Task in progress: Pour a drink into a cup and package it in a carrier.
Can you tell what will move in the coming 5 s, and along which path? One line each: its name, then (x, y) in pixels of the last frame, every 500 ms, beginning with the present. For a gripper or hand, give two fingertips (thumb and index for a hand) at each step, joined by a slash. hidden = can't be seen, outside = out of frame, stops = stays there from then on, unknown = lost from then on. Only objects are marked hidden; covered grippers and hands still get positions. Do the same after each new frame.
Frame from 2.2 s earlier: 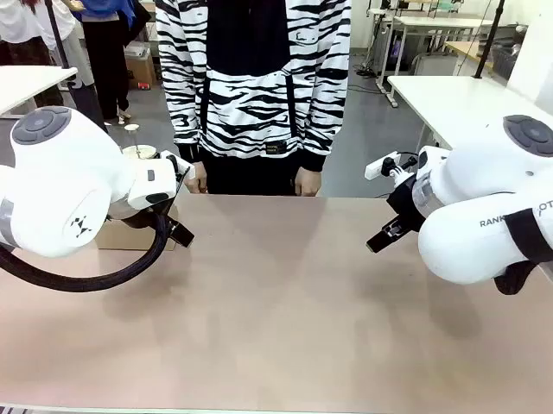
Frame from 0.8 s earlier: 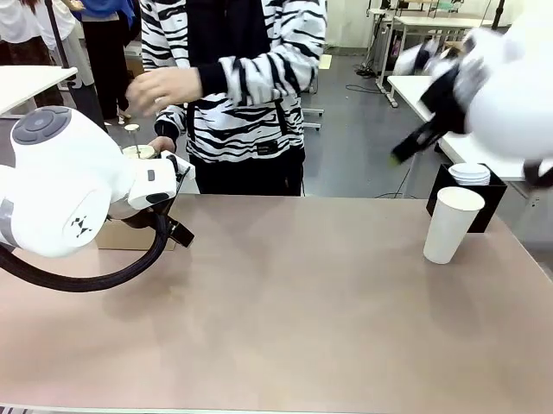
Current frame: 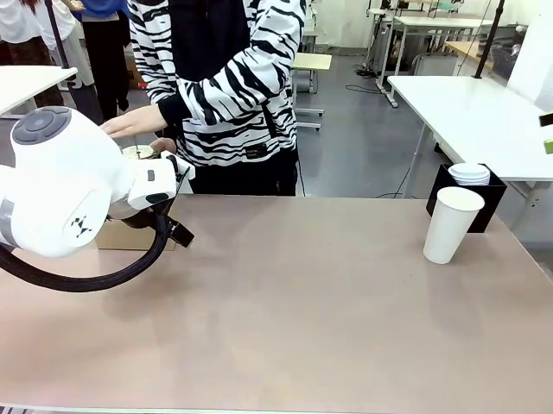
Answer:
glass French press: (145, 179) (145, 179) (145, 179) (145, 179) (145, 179) (145, 179) (147, 170) (144, 118) (142, 90) (143, 92) (165, 85)
hand on the left: (150, 148)/(156, 161) (150, 148)/(156, 161) (151, 148)/(156, 161) (151, 148)/(156, 161) (151, 148)/(156, 161) (151, 148)/(156, 161) (148, 142)/(152, 155) (131, 88)/(133, 102) (119, 58)/(120, 72) (118, 60)/(121, 74) (144, 51)/(145, 66)
hand on the right: (120, 135)/(98, 131) (122, 140)/(101, 135) (126, 145)/(104, 141) (127, 150)/(105, 145) (128, 153)/(106, 149) (130, 155)/(107, 150) (129, 145)/(110, 139) (135, 84)/(117, 77) (137, 51)/(120, 44) (138, 53)/(121, 46) (164, 44)/(146, 36)
robot's right gripper: (537, 124)/(542, 146) (539, 121)/(543, 142) (536, 176)/(547, 197) (494, 207)/(504, 230) (477, 209)/(482, 231) (486, 212)/(491, 232) (483, 215)/(488, 235) (466, 215)/(469, 234) (457, 216)/(458, 234) (439, 213)/(437, 230) (427, 211)/(425, 225)

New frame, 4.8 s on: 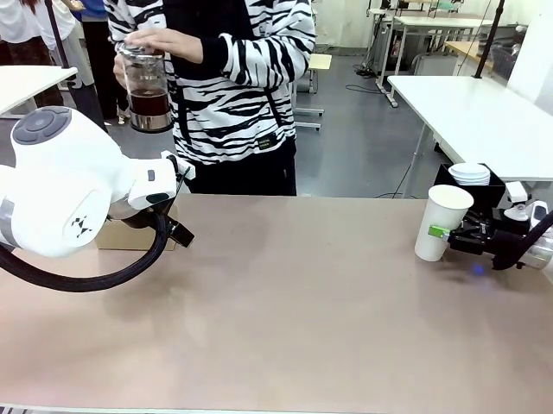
white paper cup: (442, 222) (441, 222) (439, 212) (394, 188) (348, 166) (338, 171) stops
glass French press: (147, 89) (193, 79) (212, 78) (223, 80) (234, 84) (252, 90) (278, 105) (296, 125) (301, 135) stops
hand on the left: (124, 57)/(125, 72) (174, 41)/(175, 57) (194, 38)/(195, 55) (206, 41)/(206, 59) (218, 48)/(217, 65) (237, 59)/(237, 74) (265, 75)/(264, 89) (291, 96)/(288, 110) (307, 103)/(300, 117) (312, 101)/(304, 115) (314, 99)/(306, 114)
hand on the right: (143, 47)/(124, 40) (197, 39)/(179, 29) (221, 39)/(204, 28) (233, 41)/(219, 31) (243, 43)/(233, 36) (251, 41)/(258, 46) (274, 54)/(289, 63) (294, 77)/(316, 91) (302, 87)/(331, 107) (305, 88)/(334, 111) (307, 88)/(335, 112)
robot's right gripper: (430, 212)/(427, 227) (426, 212)/(424, 225) (426, 206)/(423, 219) (387, 168)/(376, 178) (339, 157)/(325, 164) (332, 164)/(318, 170) stops

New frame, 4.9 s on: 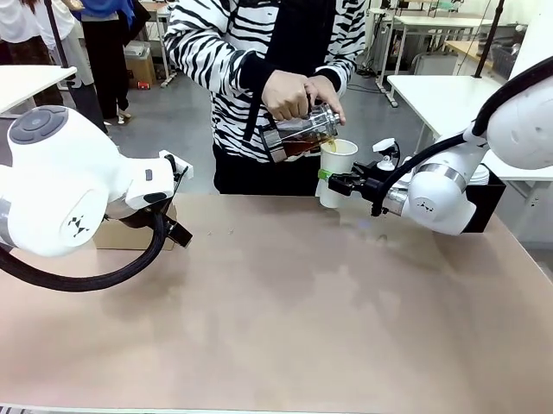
glass French press: (300, 134) (300, 133) (300, 132) (300, 133) (299, 130) (250, 125) (158, 162) (145, 178) stops
hand on the left: (314, 99)/(306, 114) (314, 98)/(308, 112) (316, 98)/(309, 111) (311, 99)/(304, 113) (290, 102)/(288, 117) (234, 97)/(234, 114) (156, 122)/(154, 140) (149, 142)/(147, 156) (150, 149)/(148, 162) (161, 170)/(155, 181) (187, 184)/(180, 193)
hand on the right: (307, 88)/(335, 112) (308, 88)/(336, 112) (308, 88)/(337, 113) (305, 86)/(334, 109) (289, 80)/(319, 96) (233, 78)/(245, 85) (150, 116)/(141, 128) (138, 137)/(123, 146) (166, 145)/(154, 150) (290, 158)/(300, 165) (366, 149)/(381, 155)

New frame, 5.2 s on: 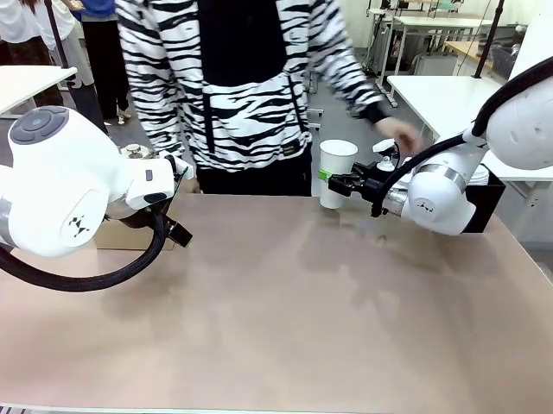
white plastic lid: (469, 171) (469, 171) (473, 160) (377, 127) (343, 140) (339, 148) stops
hand on the left: (197, 190)/(190, 198) (249, 187)/(245, 198) (269, 185)/(267, 191) (299, 190)/(304, 202) (315, 193)/(320, 206) (320, 192)/(322, 207) (321, 190)/(323, 207) (314, 185)/(314, 200) (302, 179)/(299, 188) (239, 191)/(233, 202) (230, 193)/(224, 204)
hand on the right: (397, 145)/(414, 151) (455, 160)/(473, 173) (459, 152)/(477, 165) (367, 117)/(377, 127) (334, 127)/(337, 142) (322, 139)/(330, 152) (319, 143)/(325, 156) (335, 135)/(345, 149) (363, 120)/(380, 135) (336, 168)/(339, 179) (334, 169)/(337, 179)

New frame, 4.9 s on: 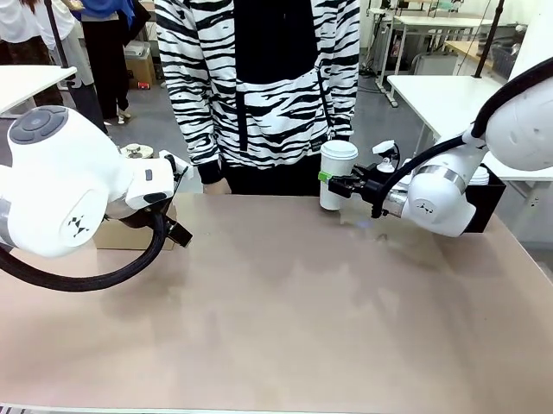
white paper cup: (336, 176) (336, 176) (339, 155) (362, 114) (392, 90) (399, 85) stops
glass French press: (144, 179) (144, 179) (144, 179) (151, 178) (211, 167) (316, 130) (361, 93) hidden hidden hidden hidden
white plastic lid: (340, 150) (340, 150) (343, 126) (368, 72) (401, 35) (409, 27) stops
hand on the left: (230, 193)/(224, 204) (229, 193)/(223, 204) (168, 155)/(168, 167) (144, 142)/(155, 156) (203, 135)/(211, 151) (302, 107)/(303, 122) (348, 76)/(348, 87) outside outside outside outside
hand on the right: (333, 168)/(336, 179) (337, 172)/(341, 183) (347, 189)/(344, 196) (346, 187)/(343, 195) (338, 174)/(335, 182) (324, 145)/(323, 153) (313, 126)/(314, 133) outside outside outside outside
robot's left gripper: (187, 244)/(158, 224) (187, 244)/(158, 224) (188, 243)/(159, 224) (188, 243)/(159, 224) (188, 243)/(159, 224) (188, 243)/(159, 224) (188, 243)/(159, 224) (180, 200)/(148, 181) (138, 132)/(94, 122) (131, 149)/(89, 147) (133, 156)/(91, 154)
robot's right gripper: (332, 167)/(319, 174) (333, 167)/(319, 174) (335, 141)/(320, 150) (352, 98)/(337, 109) (383, 71)/(370, 79) (383, 75)/(370, 82) stops

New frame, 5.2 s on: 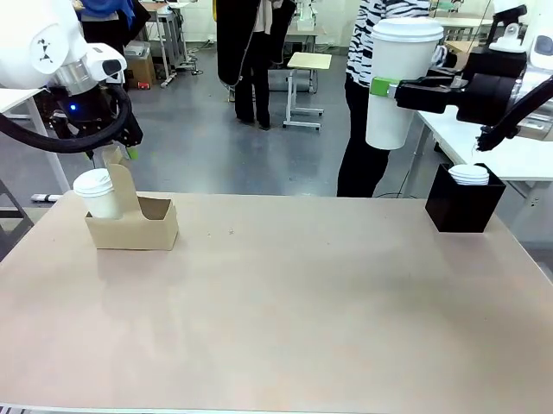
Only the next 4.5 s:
brown cardboard cup carrier: (132, 216) (132, 216) (131, 216) (132, 213) (141, 204) (186, 222) (230, 241) (267, 256) (272, 259) (276, 262)
white lidded cup: (104, 204) (104, 204) (103, 204) (103, 201) (111, 191) (157, 208) (202, 225) (240, 240) (245, 243) (251, 247)
hand on the right: outside outside outside outside outside outside outside (335, 109)/(334, 116) (334, 122)/(334, 129) (334, 134)/(334, 141)
robot's left gripper: (128, 159)/(99, 157) (128, 163)/(107, 162) (118, 165)/(117, 165) (119, 165)/(118, 165) (119, 140)/(118, 140) (178, 126)/(177, 126) (239, 169)/(238, 169) (272, 204)/(272, 204) (280, 207)/(279, 207) (288, 207)/(272, 206)

